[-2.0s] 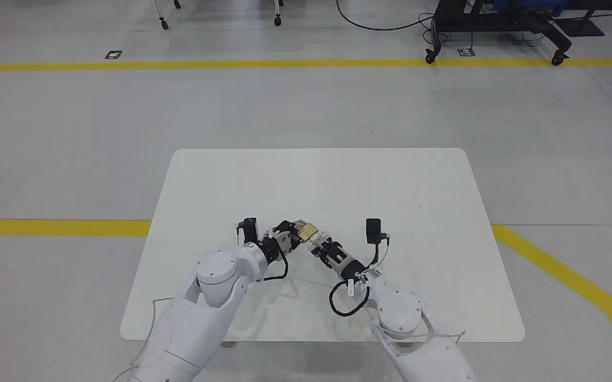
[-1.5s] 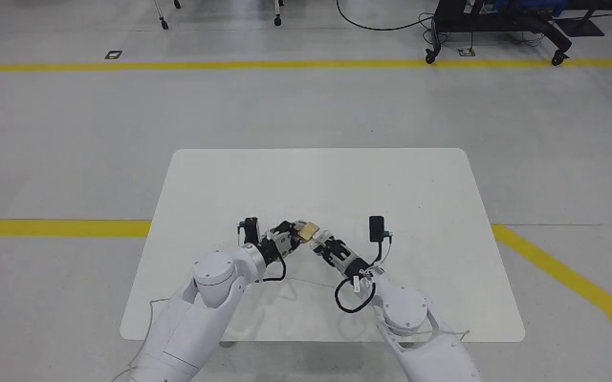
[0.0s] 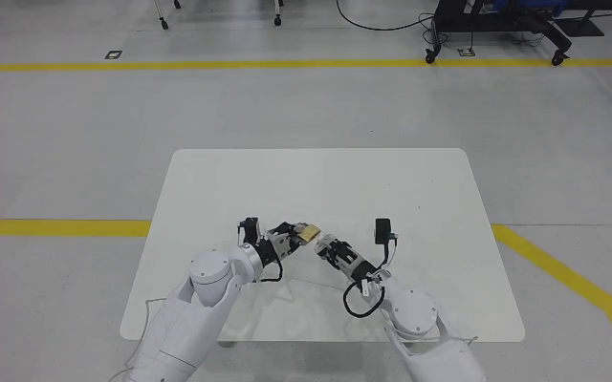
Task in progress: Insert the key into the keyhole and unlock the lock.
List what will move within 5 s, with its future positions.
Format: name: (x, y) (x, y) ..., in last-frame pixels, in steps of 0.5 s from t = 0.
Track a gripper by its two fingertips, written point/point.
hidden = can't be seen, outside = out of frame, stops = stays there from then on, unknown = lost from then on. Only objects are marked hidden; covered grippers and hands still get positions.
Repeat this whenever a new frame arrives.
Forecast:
brass padlock: (306, 232) (303, 229) (304, 230) (306, 231) (306, 230) (301, 223) (299, 221) (303, 224) (302, 227) (300, 229) (304, 232)
small silver key: (320, 240) (319, 238) (318, 238) (319, 239) (318, 237) (313, 229) (313, 228) (316, 233) (315, 236) (313, 239) (315, 243)
robot's left gripper: (309, 226)/(309, 226) (303, 223)/(303, 222) (305, 224)/(305, 224) (307, 225)/(307, 225) (307, 223)/(307, 223) (305, 221)/(305, 221) (296, 210)/(296, 209) (302, 216)/(302, 216) (301, 217)/(302, 217) (300, 219)/(300, 219) (303, 224)/(303, 224)
robot's right gripper: (318, 233)/(319, 239) (322, 232)/(323, 238) (322, 235)/(322, 236) (321, 236)/(321, 236) (320, 234)/(320, 235) (322, 225)/(327, 251) (319, 230)/(315, 251) (319, 231)/(316, 240) (315, 234)/(315, 235) (316, 240)/(316, 241) (315, 245)/(315, 245)

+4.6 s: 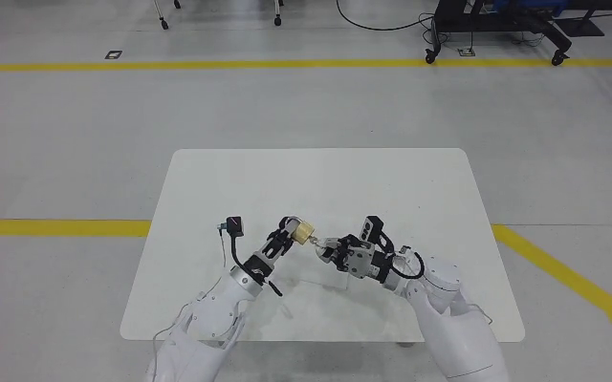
brass padlock: (299, 229) (305, 233) (309, 236) (304, 236) (302, 236) (305, 238) (307, 240) (310, 243) (314, 247) (318, 252) (318, 253)
small silver key: (313, 240) (316, 244) (319, 247) (318, 244) (318, 244) (321, 244) (324, 244) (326, 245) stops
robot's left gripper: (300, 221)/(300, 221) (304, 225)/(304, 224) (308, 226)/(308, 226) (303, 226)/(303, 226) (301, 225)/(301, 225) (302, 227)/(303, 227) (305, 229)/(305, 229) (303, 229)/(304, 229) (297, 230)/(302, 231) (296, 229)/(296, 229) (250, 195)/(250, 195)
robot's right gripper: (316, 241)/(316, 241) (315, 244)/(315, 244) (318, 246)/(318, 247) (320, 238)/(316, 255) (338, 219)/(321, 273) (322, 238)/(319, 248) (313, 249)/(313, 250) (328, 242)/(328, 243) (329, 243)/(329, 244) (328, 236)/(328, 237) (353, 200)/(340, 257)

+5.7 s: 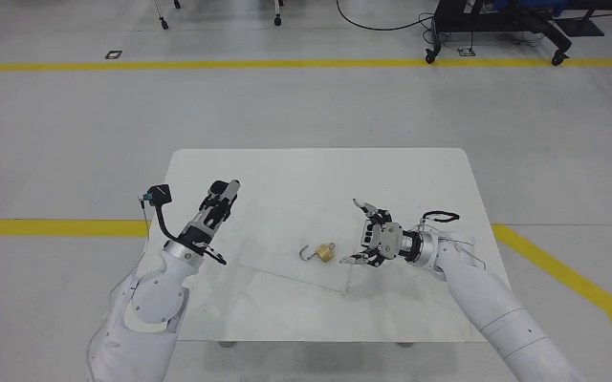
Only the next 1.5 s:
robot's right gripper: (356, 197)/(341, 262) (414, 168)/(379, 225) outside/(540, 193) outside/(583, 211)

